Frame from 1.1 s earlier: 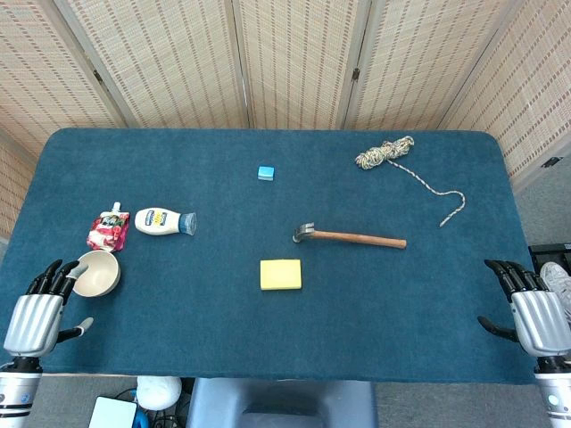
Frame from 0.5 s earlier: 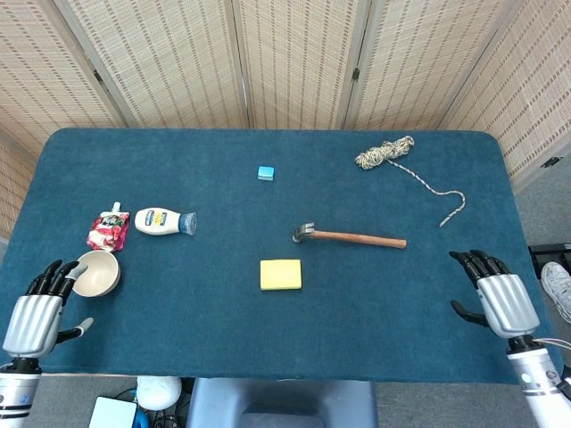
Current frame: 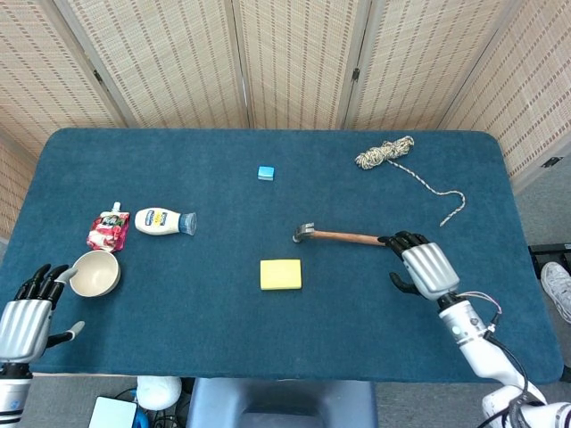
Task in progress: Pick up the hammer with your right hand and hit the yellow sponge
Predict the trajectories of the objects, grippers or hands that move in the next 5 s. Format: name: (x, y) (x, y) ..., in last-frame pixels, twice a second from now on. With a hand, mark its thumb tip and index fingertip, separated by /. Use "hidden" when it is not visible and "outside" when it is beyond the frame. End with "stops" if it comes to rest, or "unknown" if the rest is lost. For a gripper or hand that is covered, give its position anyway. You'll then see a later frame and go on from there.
wooden-handled hammer: (345, 237) (345, 237) (345, 237) (345, 237) (345, 237) (345, 237) (345, 237) (347, 237) (353, 233) (360, 228) (368, 232)
left robot hand: (83, 323)/(76, 269) (80, 326)/(73, 272) (80, 326)/(73, 273) (80, 326)/(73, 273) (78, 326)/(71, 275) (79, 326)/(71, 275) (77, 327)/(70, 276) (76, 328)/(69, 276) (75, 329)/(69, 277) (76, 332)/(70, 279) (81, 332)/(78, 281)
right robot hand: (391, 273)/(378, 239) (350, 248)/(337, 220) (338, 244)/(327, 223) (337, 242)/(327, 228) (334, 241)/(324, 228) (330, 242)/(323, 229) (331, 240)/(327, 230) (332, 240)/(327, 230) (336, 238)/(331, 228) (341, 233)/(335, 223) (347, 238)/(342, 228)

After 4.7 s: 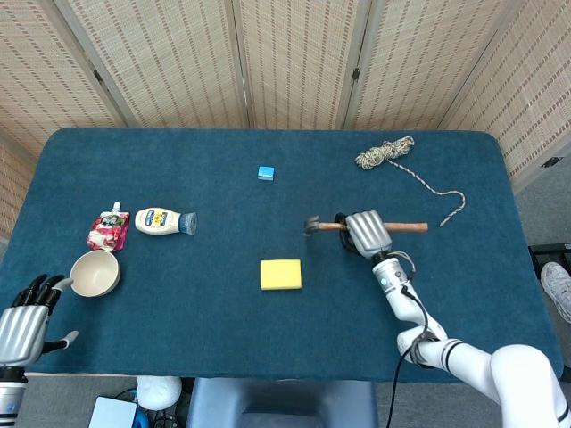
wooden-handled hammer: (362, 226) (371, 235) (359, 246) (348, 256) (340, 261) (335, 258) (332, 261) (333, 265) (341, 249) (340, 242) (332, 246)
left robot hand: (77, 333)/(71, 280) (84, 332)/(82, 282) (84, 332)/(83, 282) (84, 332)/(83, 282) (84, 333)/(82, 283) (83, 334)/(81, 284) (82, 334)/(79, 285) (83, 334)/(81, 284) (84, 334)/(83, 284) (84, 334)/(83, 283) (84, 329)/(82, 279)
right robot hand: (343, 232)/(337, 222) (351, 242)/(344, 232) (339, 253)/(331, 242) (328, 264)/(319, 252) (322, 269)/(314, 258) (316, 267)/(307, 254) (314, 269)/(306, 256) (315, 271)/(307, 260) (322, 256)/(315, 243) (324, 251)/(319, 222) (347, 252)/(342, 206)

